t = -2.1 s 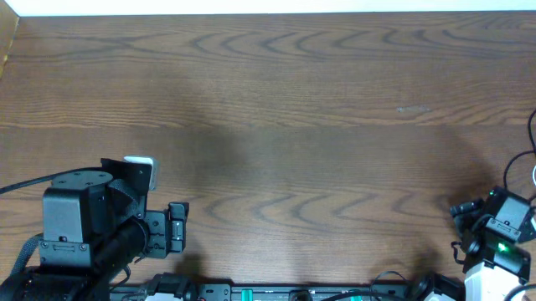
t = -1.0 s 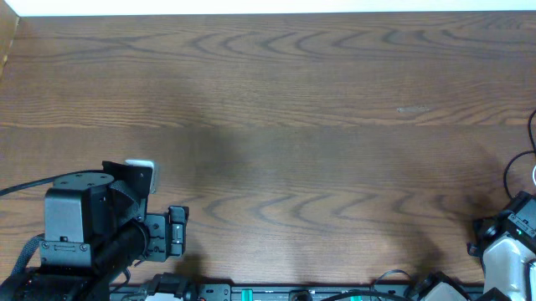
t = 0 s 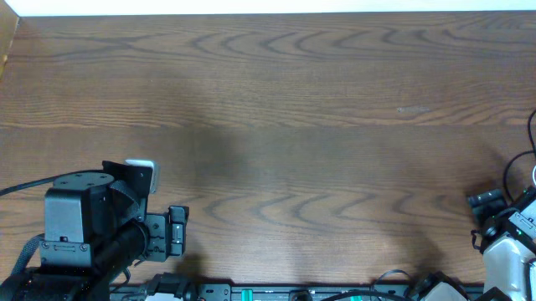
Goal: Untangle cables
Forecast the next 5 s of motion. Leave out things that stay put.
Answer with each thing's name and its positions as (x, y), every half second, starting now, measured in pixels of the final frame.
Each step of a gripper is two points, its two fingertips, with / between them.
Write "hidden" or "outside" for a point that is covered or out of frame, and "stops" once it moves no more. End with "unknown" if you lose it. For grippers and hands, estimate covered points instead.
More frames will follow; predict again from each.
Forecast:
black cable: (521, 166) (521, 166) (521, 166) (521, 167) (520, 173) (518, 178) (513, 176) stops
robot's right gripper: (486, 200)/(506, 239) (482, 209)/(501, 248) (493, 200)/(516, 239) (506, 230)/(523, 274) (504, 226)/(520, 267) (512, 228)/(512, 228) (523, 179)/(523, 179) (534, 130)/outside (456, 192)/(469, 229) (449, 219)/(453, 233) (463, 231)/(463, 231)

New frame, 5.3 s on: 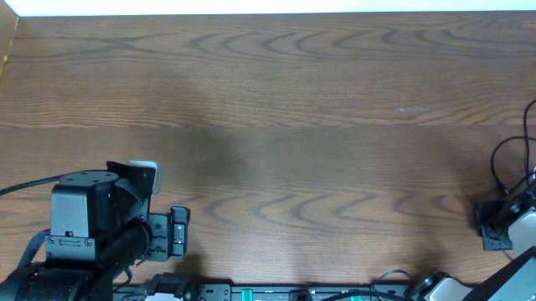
robot's left gripper: (140, 207)/(188, 213) (140, 207)/(188, 213) (140, 206)/(188, 212) (141, 200)/(189, 206) stops
robot's right gripper: (483, 225)/(483, 225) (513, 204)/(513, 204) (495, 145)/(495, 145) (459, 85)/(459, 85) (471, 105)/(471, 105) (487, 200)/(490, 200) (479, 270)/(486, 270) outside outside outside (430, 242)/(494, 238)

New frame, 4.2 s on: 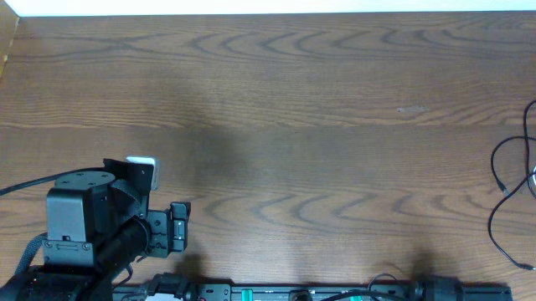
robot's left gripper: (140, 200)/(188, 206) (140, 200)/(188, 207) (140, 200)/(188, 207) (140, 200)/(188, 206) (140, 199)/(188, 205) (140, 199)/(188, 205) (140, 198)/(188, 205) (140, 198)/(188, 205) (140, 199)/(188, 206) (138, 189)/(188, 196) (132, 221)/(182, 225)
robot's right gripper: outside (427, 284)/(496, 277) (432, 204)/(485, 209) (431, 161)/(474, 166) (407, 160)/(452, 154) (397, 168)/(438, 165) (396, 170)/(436, 168) (396, 170)/(436, 168) (389, 171)/(429, 165) stops

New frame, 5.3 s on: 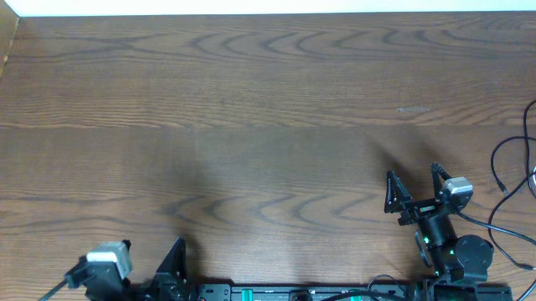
robot's left gripper: (132, 239)/(182, 240) (138, 198)/(184, 193) (154, 175)/(196, 173) (137, 184)/(178, 170) (134, 181)/(173, 165) (141, 176)/(183, 167) (154, 171)/(198, 170) stops

